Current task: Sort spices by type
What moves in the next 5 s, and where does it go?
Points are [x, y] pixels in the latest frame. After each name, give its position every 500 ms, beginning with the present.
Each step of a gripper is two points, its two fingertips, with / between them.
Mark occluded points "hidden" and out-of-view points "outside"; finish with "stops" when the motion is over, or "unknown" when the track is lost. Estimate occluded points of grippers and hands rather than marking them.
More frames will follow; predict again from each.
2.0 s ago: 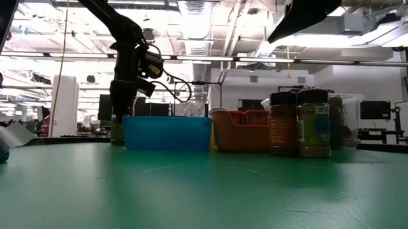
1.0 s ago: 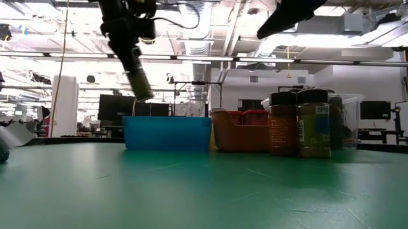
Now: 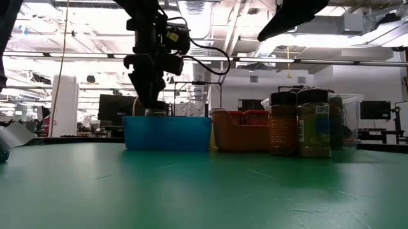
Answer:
orange-brown spice jar with black cap: [283, 124] [283, 124] [283, 124] [283, 124] [283, 124] [283, 124] [280, 123] [269, 114] [229, 73] [193, 99] [173, 117]
robot's left gripper: [151, 112]/[145, 108] [161, 93]/[155, 90] [225, 69]/[221, 64] [258, 72]/[257, 66] [288, 85]/[285, 78] [288, 96]/[284, 92] [284, 114]/[281, 111] [277, 107]/[275, 103] [235, 68]/[231, 59] [198, 87]/[198, 85] [176, 106]/[179, 105]
robot's right gripper: [259, 37]/[258, 39] [259, 37]/[258, 39] [278, 44]/[276, 45] [303, 55]/[301, 57] [311, 43]/[308, 47] [309, 41]/[306, 46] [308, 40]/[305, 45] [307, 38]/[304, 44] [306, 37]/[303, 42] [308, 31]/[303, 38] [304, 22]/[300, 30]

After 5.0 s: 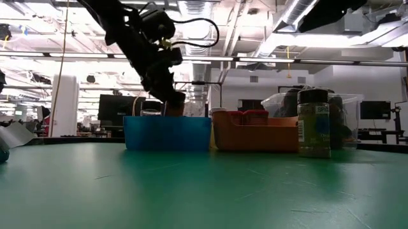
orange-brown spice jar with black cap: [173, 117] [171, 122] [170, 125] stops
spice jar with green and blue label: [314, 123] [314, 123] [314, 123] [314, 123] [314, 123] [315, 124] [292, 102] [248, 86] [199, 86] [195, 116] [194, 125]
robot's left gripper: [176, 106]/[179, 105] [176, 107]/[180, 105] [184, 79]/[186, 77] [189, 61]/[187, 59] [169, 40]/[166, 36] [164, 46]/[161, 41] [162, 49]/[158, 45] [156, 62]/[153, 58] [135, 53]/[134, 47] [132, 55]/[130, 47] [133, 51]/[132, 44]
robot's right gripper: [304, 22]/[300, 30] [302, 24]/[299, 31] [303, 24]/[299, 32] [300, 46]/[298, 53] [312, 85]/[298, 88] [323, 116]/[300, 109] [313, 114]/[298, 114] [233, 53]/[227, 58] [201, 81]/[199, 81] [197, 109]/[195, 108] [198, 105]/[194, 103]

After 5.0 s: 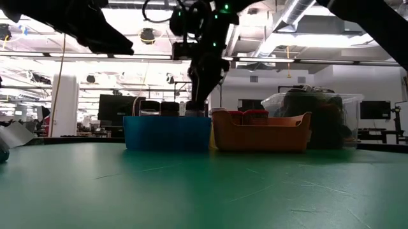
robot's left gripper: [133, 51]/[132, 44] [127, 42]/[126, 36] [127, 62]/[124, 54] [111, 62]/[106, 53] [102, 61]/[92, 51] [102, 65]/[92, 54] stops
robot's right gripper: [198, 105]/[194, 103] [210, 56]/[211, 60] [258, 44]/[260, 57] [301, 41]/[298, 58] [316, 32]/[307, 55] [317, 66]/[310, 83] [327, 108]/[320, 114] stops

